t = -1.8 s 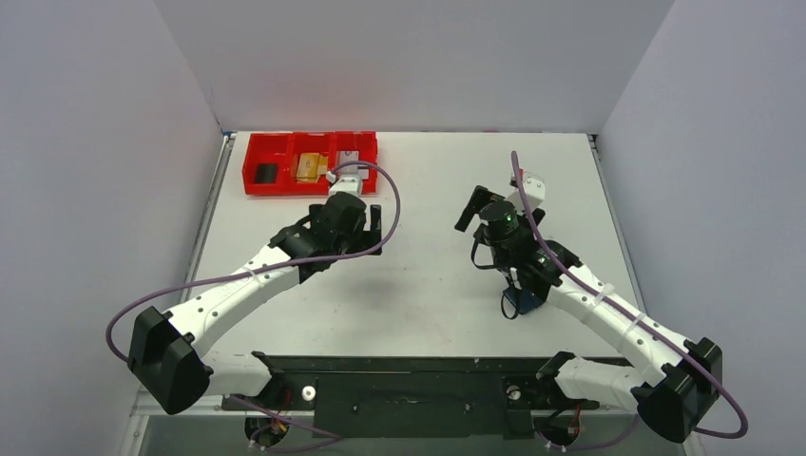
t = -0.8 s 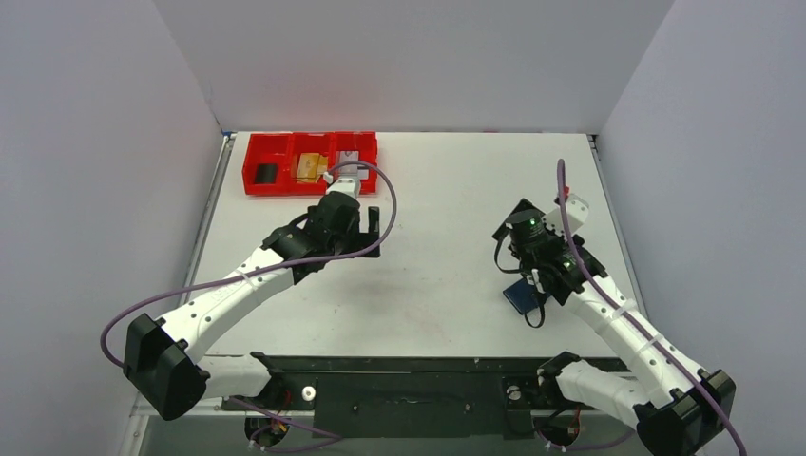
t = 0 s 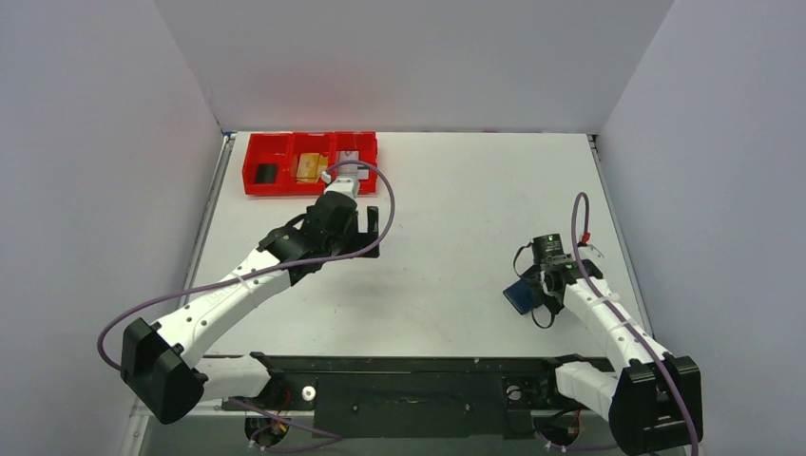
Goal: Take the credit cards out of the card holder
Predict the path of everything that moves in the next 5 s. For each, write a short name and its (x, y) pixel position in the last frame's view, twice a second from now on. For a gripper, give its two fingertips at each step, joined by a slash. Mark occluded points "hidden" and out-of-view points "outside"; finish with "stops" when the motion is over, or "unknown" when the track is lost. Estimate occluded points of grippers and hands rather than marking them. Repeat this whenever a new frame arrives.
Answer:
blue card holder: (523, 296) (523, 296) (516, 291) (481, 287) (445, 283) (435, 281) (433, 278) (425, 276) (415, 276) (408, 281) (404, 286)
robot's left gripper: (339, 240)/(377, 241) (337, 240)/(375, 241) (335, 244)/(372, 243) (336, 253)/(372, 250) (341, 279)/(375, 272) (347, 281)/(380, 273) (349, 280)/(380, 273) (360, 285)/(385, 279) (371, 284)/(387, 280) (379, 283)/(394, 279) (387, 293)/(402, 290)
robot's right gripper: (532, 284)/(545, 300) (533, 288)/(543, 299) (529, 287)/(532, 289) (464, 274)/(467, 275) (427, 265)/(436, 266) (435, 277)/(444, 277) (442, 275)/(444, 275) (432, 273)/(432, 273) (420, 270)/(420, 270) (413, 281)/(414, 281) (411, 281)/(411, 281)

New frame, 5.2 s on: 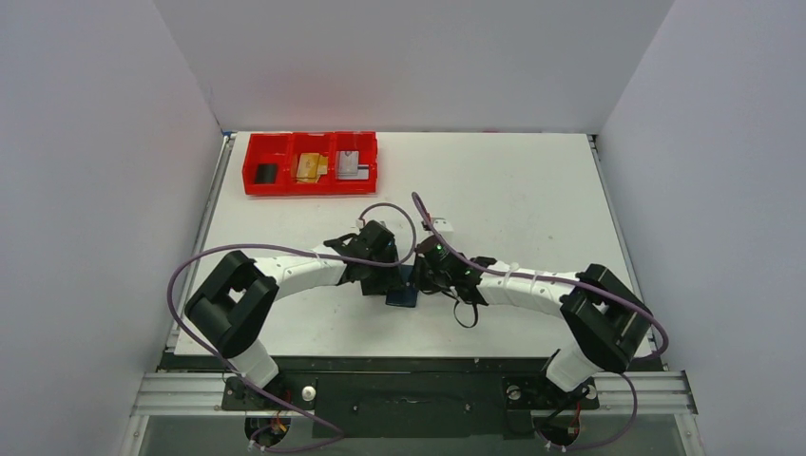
robot's left gripper: (388, 292)/(402, 289) (373, 280)/(388, 275) (364, 275)/(383, 269) (368, 283)/(384, 279) (380, 285)/(392, 283) (380, 285)/(389, 283) (385, 288)/(392, 287) (396, 279)/(403, 278) (408, 280)/(414, 280) (419, 282)/(426, 281) (421, 281)/(429, 280)
robot's right gripper: (410, 277)/(410, 277) (413, 261)/(413, 261) (411, 258)/(411, 258) (449, 276)/(449, 276) (450, 283)/(450, 283) (446, 281)/(446, 281) (442, 278)/(442, 278) (439, 279)/(439, 279) (438, 266)/(443, 267) (446, 258)/(452, 259) (444, 262)/(448, 263)

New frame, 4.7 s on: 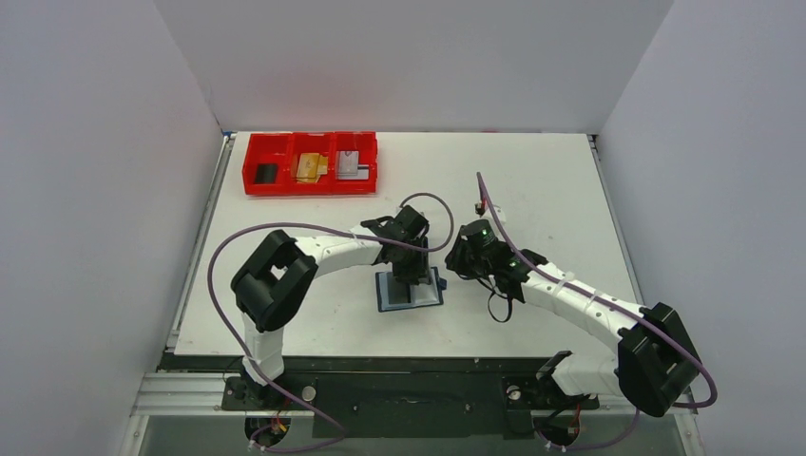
robot's left gripper: (421, 282)/(429, 282) (419, 272)/(426, 272) (411, 268)/(416, 267) (406, 266)/(411, 266) (393, 270)/(399, 270) (387, 283)/(389, 283) stops
robot's right gripper: (447, 259)/(452, 260) (440, 267)/(443, 268) (418, 271)/(419, 271) (408, 276)/(409, 276) (415, 278)/(416, 278) (410, 281)/(412, 282) (411, 281)/(413, 282) (410, 281)/(412, 282) (413, 280)/(416, 281) (408, 284)/(410, 285) (409, 284)/(409, 284)

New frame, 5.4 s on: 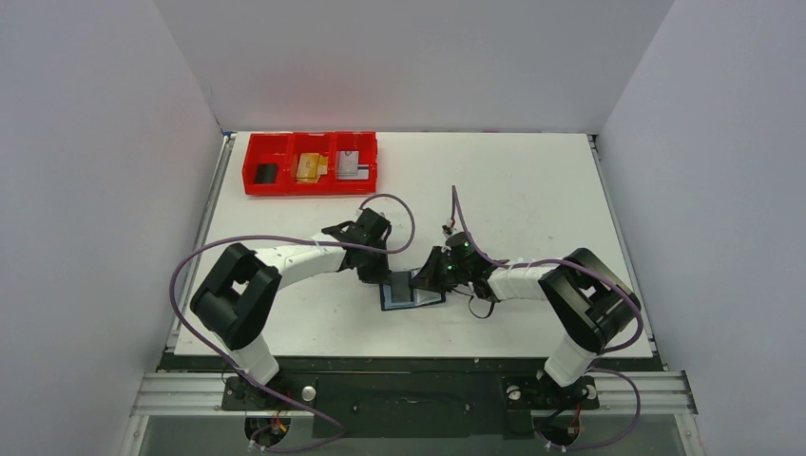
black credit card: (401, 287) (403, 287) (403, 287) (404, 286) (404, 286) (404, 286) (409, 286) (418, 285) (423, 285) (424, 281) (418, 265)
robot's left gripper: (390, 282)/(390, 282) (389, 282)/(389, 282) (390, 282)/(390, 282) (390, 282)/(390, 282) (391, 281)/(391, 281) (391, 281)/(391, 281) (391, 281)/(391, 281) (390, 281)/(390, 281) (389, 280)/(389, 280) (386, 274)/(393, 273) (388, 255)/(399, 253)
robot's right gripper: (410, 284)/(410, 284) (413, 282)/(413, 282) (419, 285)/(419, 285) (416, 281)/(418, 283) (412, 283)/(414, 284) (412, 284)/(412, 284) (417, 283)/(417, 283) (428, 282)/(428, 282) (432, 280)/(432, 280) (432, 278)/(432, 278) (426, 263)/(426, 263)

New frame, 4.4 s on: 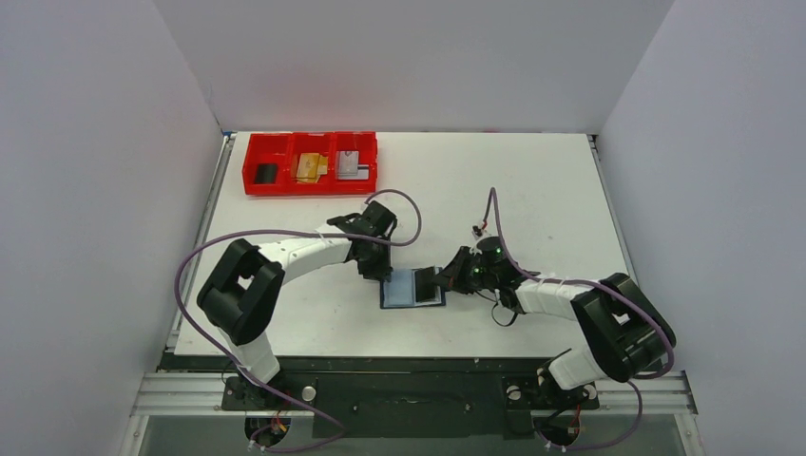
black credit card: (426, 285) (419, 268) (413, 253) (409, 244) (398, 235) (385, 231) hidden hidden hidden hidden (268, 174)
robot's left gripper: (386, 279)/(389, 279) (389, 259)/(398, 256) (390, 246)/(399, 241) (401, 239)/(405, 234) (402, 238)/(402, 238) (360, 207)/(360, 207) (283, 156)/(283, 156) (265, 149)/(265, 149) (259, 162)/(259, 162) (260, 165)/(260, 165) (252, 167)/(261, 166)
robot's right gripper: (432, 279)/(432, 279) (426, 267)/(426, 267) (421, 247)/(421, 247) (416, 235)/(416, 235) (414, 228)/(424, 242) (433, 227)/(453, 240) (439, 237)/(462, 249) stops

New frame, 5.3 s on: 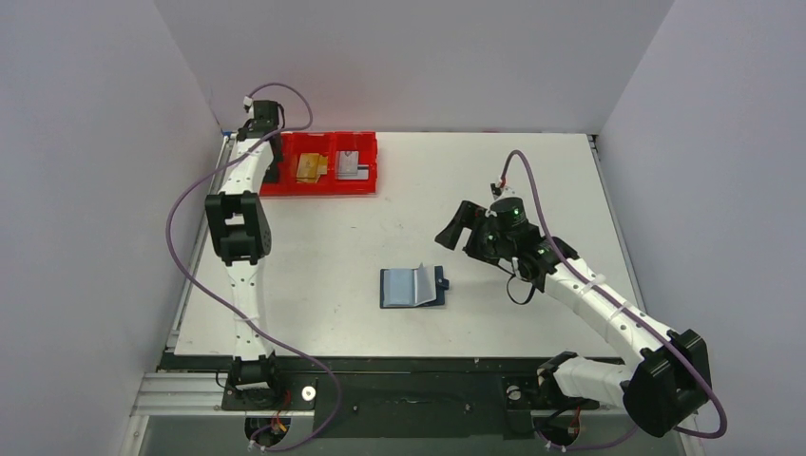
robot's left gripper: (254, 164)/(266, 162) (262, 150)/(278, 145) (312, 196)/(330, 191) (337, 248)/(353, 245) (346, 252)/(362, 248) (346, 254)/(362, 250) (339, 253)/(355, 249) (339, 254)/(355, 250) (346, 258)/(362, 254) (360, 273)/(375, 268) (377, 281)/(386, 278)
robot's right gripper: (437, 238)/(462, 249) (429, 249)/(457, 257) (408, 260)/(437, 262) (403, 270)/(431, 271) (404, 275)/(429, 277) (404, 274)/(431, 274) (384, 272)/(409, 271) (390, 279)/(410, 278) (391, 283)/(406, 282) (400, 282)/(400, 282) (399, 282)/(399, 282)

